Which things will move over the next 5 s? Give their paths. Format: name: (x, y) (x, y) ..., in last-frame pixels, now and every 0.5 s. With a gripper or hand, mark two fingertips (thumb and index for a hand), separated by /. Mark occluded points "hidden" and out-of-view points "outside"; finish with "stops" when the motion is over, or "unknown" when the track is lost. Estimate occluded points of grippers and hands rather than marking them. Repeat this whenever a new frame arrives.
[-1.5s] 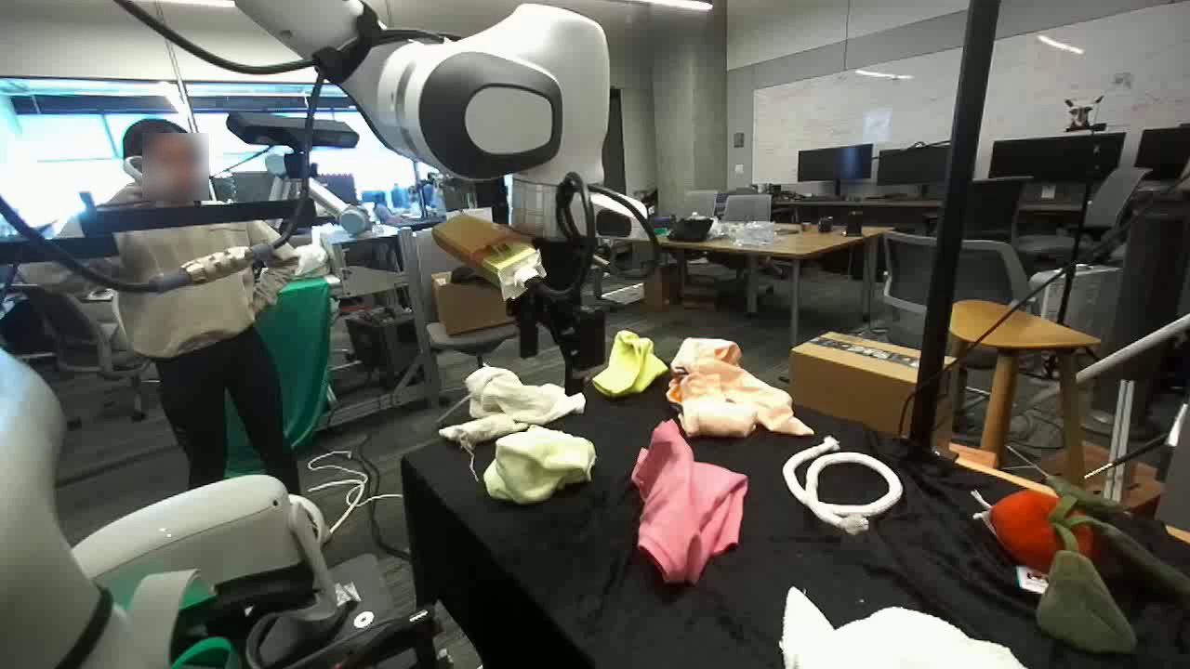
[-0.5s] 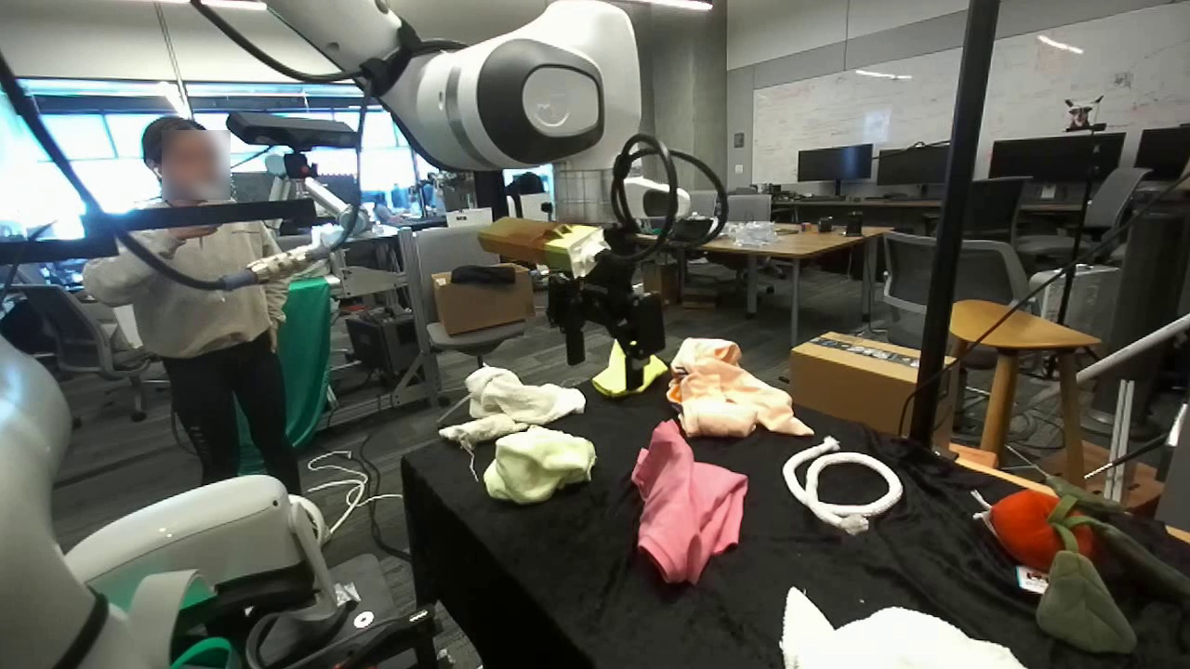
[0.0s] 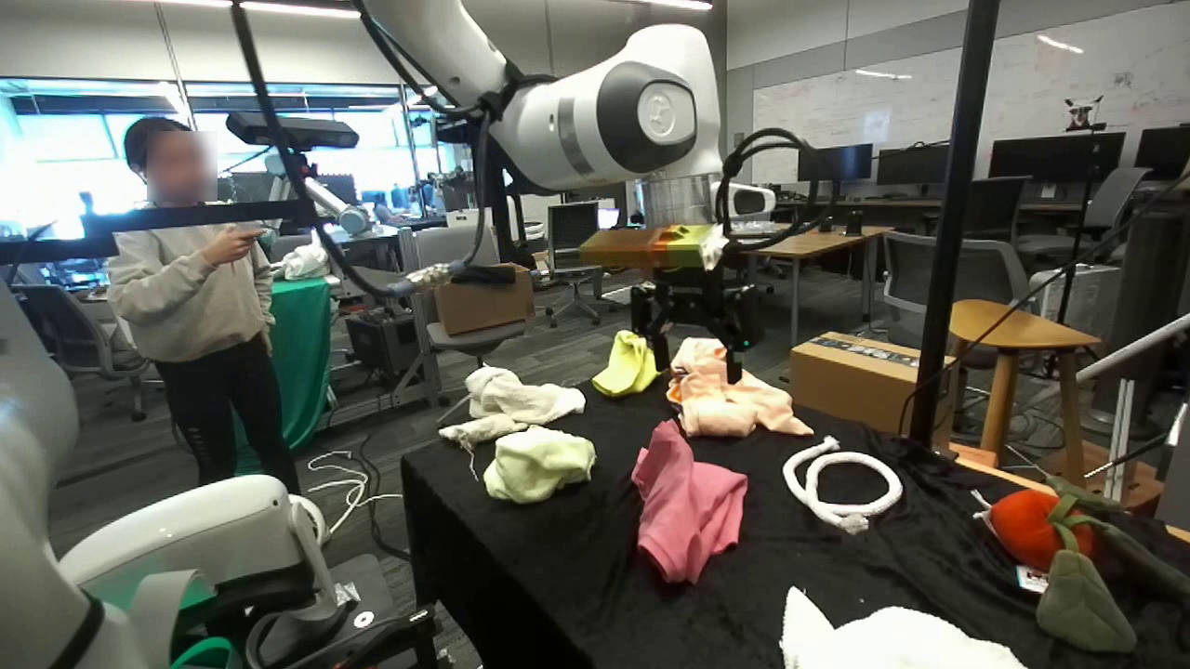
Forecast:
white rope: (840, 483) (840, 483) (840, 483) (840, 483) (840, 483) (840, 483) (841, 484) (843, 487) (845, 489) (845, 481) (843, 452)
white VR controller: (238, 229) (247, 253) (255, 277) (257, 293) (253, 302) (247, 304) (247, 307) hidden hidden hidden (162, 162)
hand on the left: (242, 230)/(260, 232) (250, 256)/(268, 259) (257, 281)/(276, 286) (260, 296)/(282, 304) (254, 305)/(279, 313) (247, 309)/(270, 315) (245, 310)/(268, 318) outside outside outside (169, 164)/(195, 173)
hand on the right: outside outside (258, 353)/(264, 370) (257, 355)/(262, 375) (253, 353)/(259, 372) (253, 353)/(259, 372) (256, 353)/(262, 372) (262, 354)/(268, 373) (267, 355)/(275, 373) (279, 359)/(288, 378) (287, 359)/(297, 378)
gripper: (733, 380)/(666, 370) (776, 389)/(707, 381) (803, 427)/(733, 419) (822, 465)/(750, 458) (845, 488)/(772, 485) (869, 507)/(793, 503) (886, 517)/(811, 511) (875, 528)/(843, 525) (872, 524)/(862, 523) (873, 486)/(864, 485) (845, 414)/(835, 414)

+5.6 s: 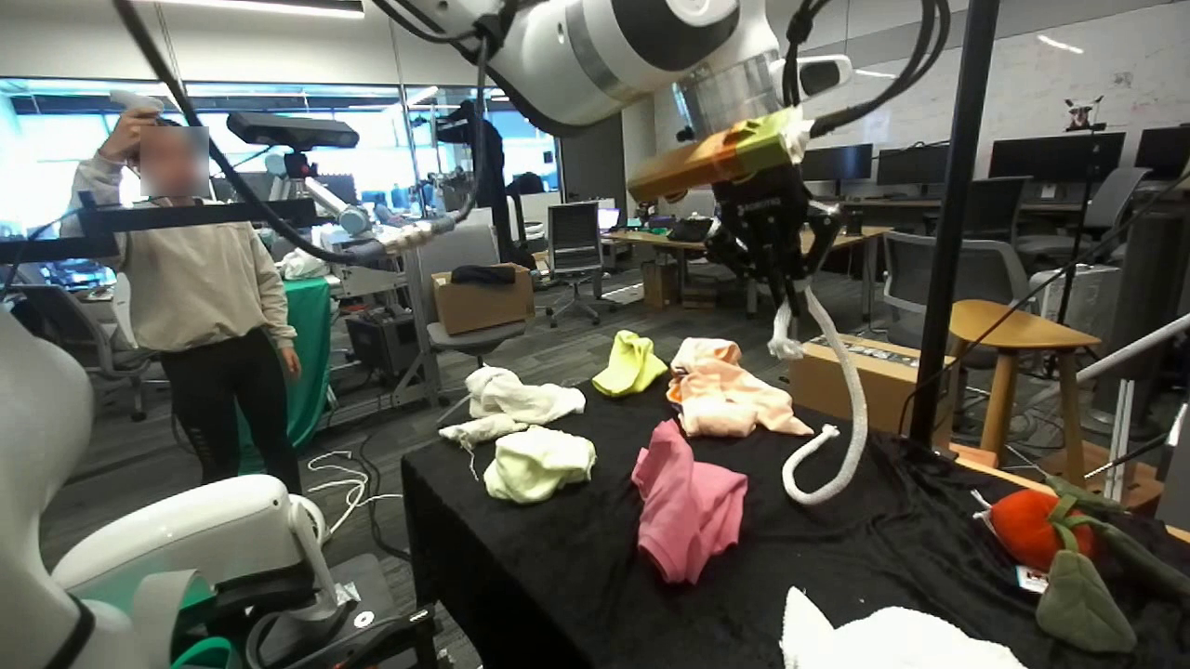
white rope: (826, 398) (779, 340) (737, 307) (685, 333) (678, 421) (674, 462) (678, 476) (668, 491) stops
white VR controller: (138, 108) (125, 87) (122, 78) (138, 102) (201, 196) (239, 233) (245, 238) (236, 233) (233, 235) (254, 247) (269, 269)
hand on the left: (141, 110)/(158, 119) (127, 92)/(146, 98) (124, 87)/(144, 92) outside (210, 216)/(229, 223) (237, 235)/(257, 241) (244, 240)/(264, 247) (236, 235)/(260, 240) (234, 237)/(258, 236) (254, 253)/(277, 253) (268, 275)/(291, 277)
gripper: (801, 311)/(791, 312) (770, 205)/(759, 208) (708, 127)/(697, 129) (635, 150)/(625, 151) (607, 279)/(598, 278) (585, 375)/(577, 374) (602, 405)/(594, 404) (655, 411)/(618, 406) (716, 394)/(650, 391) (791, 384)/(721, 379) (908, 394)/(828, 377)

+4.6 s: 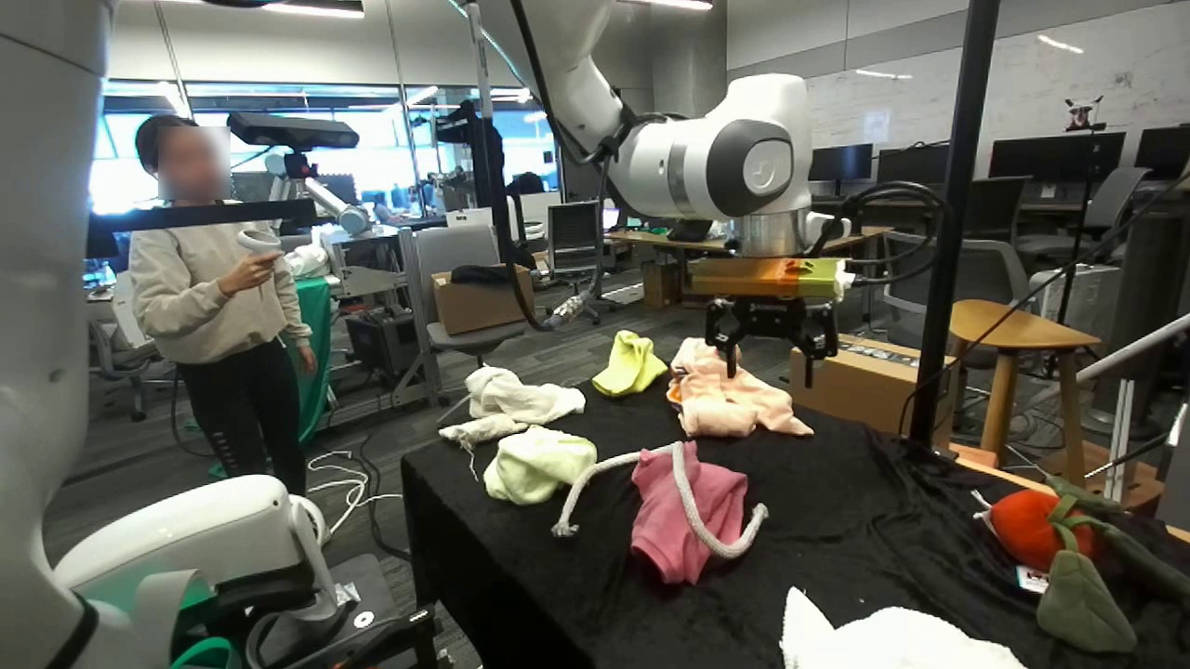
orange plush fruit with green leaves: (1073, 556) (1073, 556) (1073, 556) (1075, 557) (1080, 561) (1095, 570) (1100, 573) (1097, 572) (1091, 556) (1067, 512) (1017, 459)
white VR controller: (258, 249) (272, 273) (285, 298) (294, 314) hidden hidden hidden hidden hidden hidden hidden
hand on the left: (258, 256)/(281, 256) (270, 279)/(293, 282) (282, 302)/(306, 307) (290, 318)/(314, 323) outside outside outside outside outside outside outside
gripper: (808, 384)/(736, 377) (938, 401)/(855, 382) (1011, 452)/(925, 421) (1009, 479)/(930, 442) (1034, 516)/(952, 477) (1072, 537)/(986, 496) (1062, 546)/(1018, 525) (1045, 540)/(1036, 536) (1043, 531)/(1034, 527) (1039, 477)/(1030, 473) (986, 424)/(977, 422)

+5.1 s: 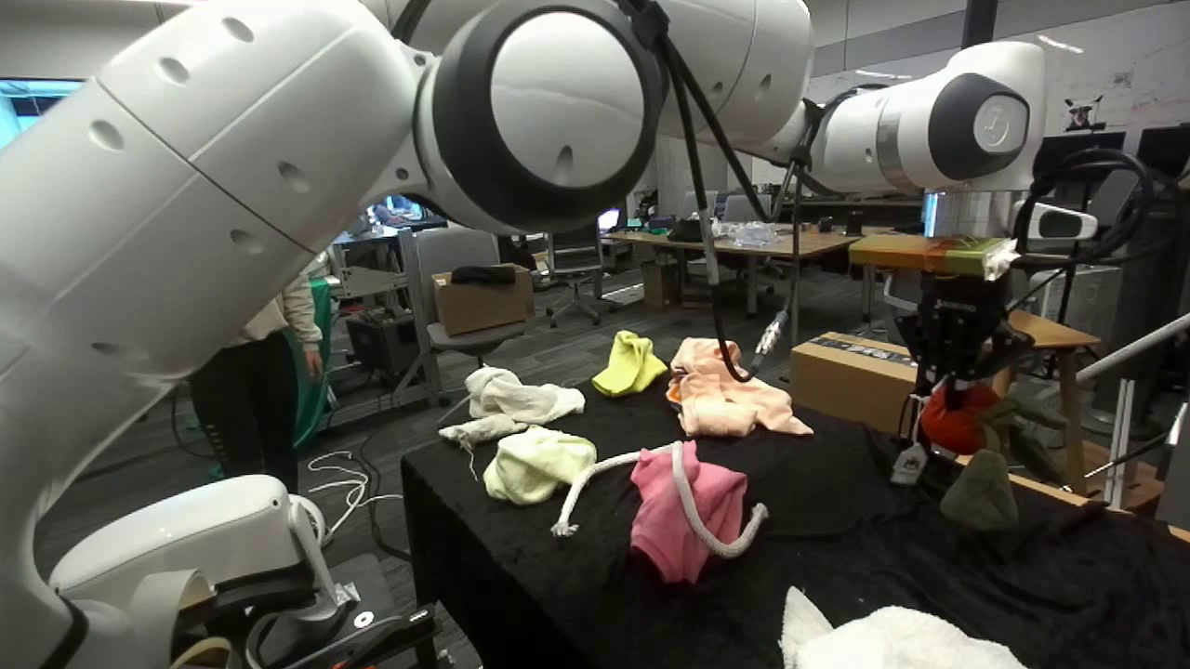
orange plush fruit with green leaves: (987, 444) (893, 432) (842, 451) (781, 476) (744, 505) stops
white VR controller: hidden hidden hidden (100, 227) (143, 251) (160, 252) (150, 235) (137, 222) (133, 235) (129, 248) (125, 273)
hand on the left: outside outside outside (102, 238)/(128, 247) (144, 263)/(170, 263) (160, 263)/(186, 263) (149, 245)/(174, 247) (134, 231)/(158, 235) (125, 244)/(148, 250) (116, 257)/(138, 265) (112, 279)/(136, 288)
hand on the right: (309, 361)/(316, 379) (300, 366)/(308, 385) (288, 370)/(296, 387) (280, 372)/(288, 388) (276, 373)/(285, 392) stops
gripper: (960, 412)/(952, 410) (874, 397)/(867, 394) (818, 411)/(812, 408) (755, 439)/(749, 435) (701, 483)/(695, 479) (687, 478)/(682, 474) (690, 484)/(669, 471) (709, 475)/(653, 442) (742, 477)/(675, 442) (805, 541)/(734, 496) (876, 621)/(802, 556)

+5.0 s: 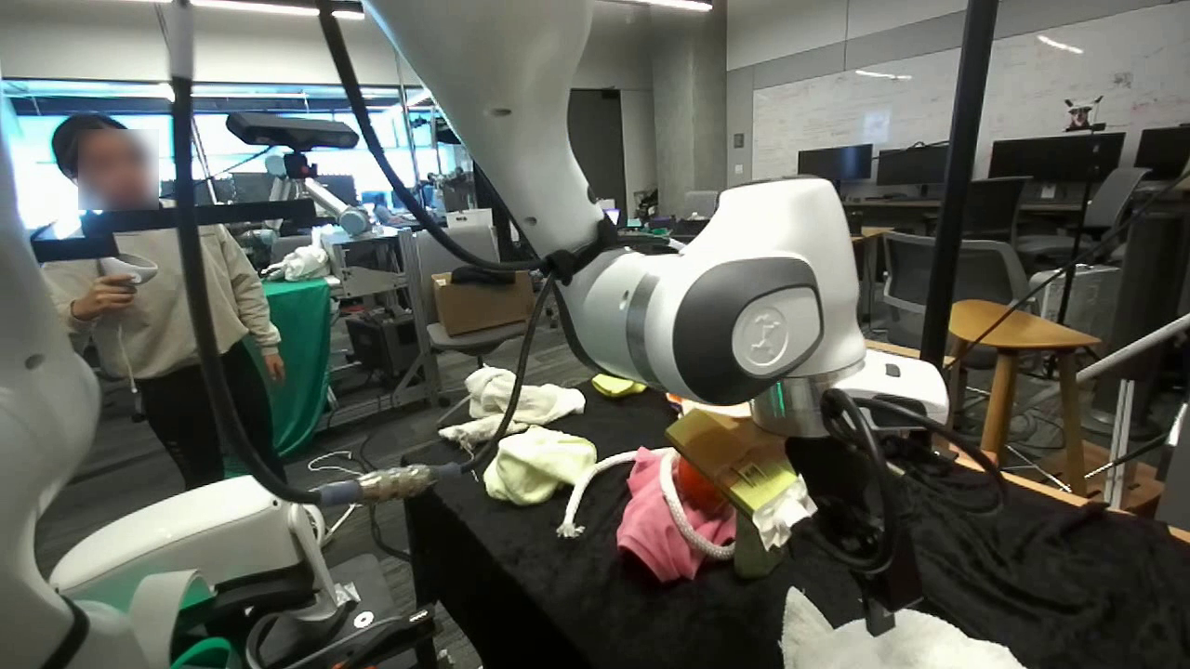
white towel: (896, 649) (896, 649) (896, 654) (898, 656) (902, 656) (907, 637) (874, 580) (803, 493) (760, 473) (731, 473) (732, 486)
white VR controller: (125, 273) (121, 294) (126, 294) (129, 282) (130, 264) (132, 221) (158, 214) (194, 207) (218, 216) (238, 225) (246, 224)
hand on the left: (112, 279)/(136, 288) (105, 300)/(129, 309) (113, 302)/(131, 310) (119, 291)/(135, 298) (121, 271)/(139, 277) (132, 228)/(154, 234) (160, 223)/(184, 229) (194, 220)/(217, 225) (216, 225)/(239, 230) (233, 230)/(257, 233) (243, 227)/(265, 229)
gripper: (876, 621)/(802, 556) outside/(887, 605) outside/(939, 660) outside outside (975, 635)/(959, 623) (892, 485)/(878, 478) (813, 383)/(801, 379) (712, 369)/(701, 368) (686, 382)/(675, 381) (708, 385)/(668, 381)

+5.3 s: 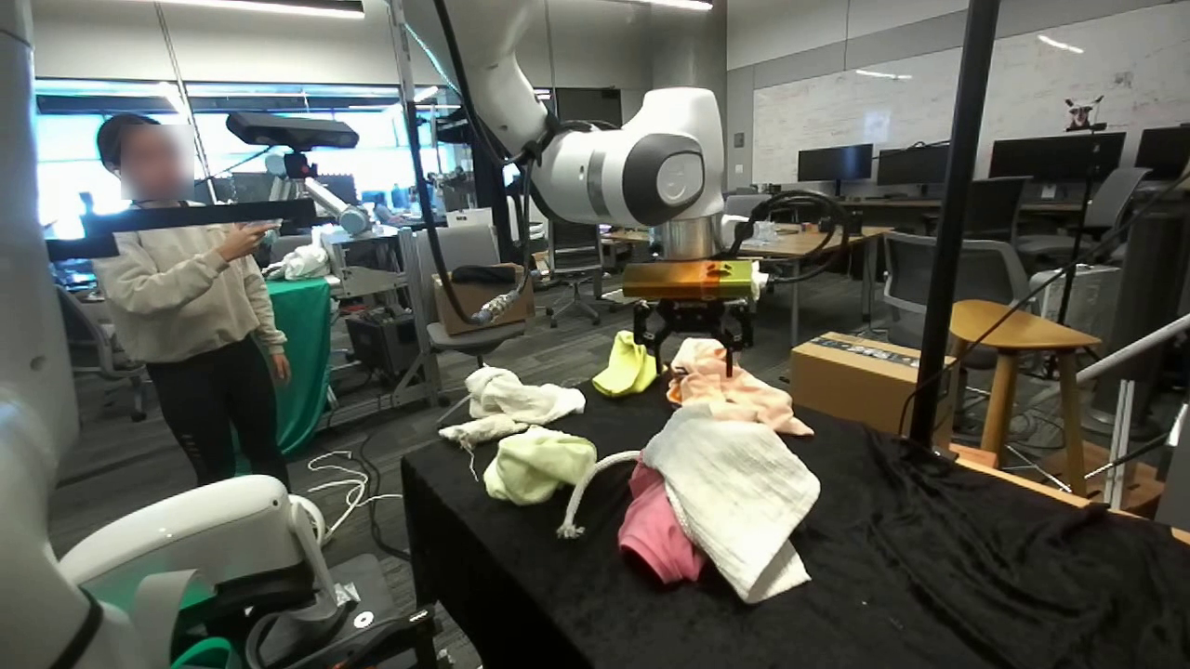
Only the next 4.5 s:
white VR controller: (251, 223) (279, 231) (294, 242) (295, 252) (294, 263) (292, 273) (291, 274) (291, 270) (290, 268) hidden
hand on the left: (249, 225)/(271, 227) (276, 234)/(298, 235) (292, 248)/(312, 248) (292, 258)/(312, 260) (291, 269)/(311, 269) (290, 279)/(309, 279) (288, 280)/(308, 280) (286, 276)/(306, 277) (285, 273)/(305, 275) outside
gripper: (726, 373)/(664, 372) (732, 346)/(670, 349) (706, 334)/(653, 341) (702, 344)/(653, 347) (708, 362)/(661, 360) (707, 376)/(664, 370) (726, 386)/(683, 380) (734, 393)/(702, 388) (707, 393)/(699, 392) (713, 371)/(707, 370)

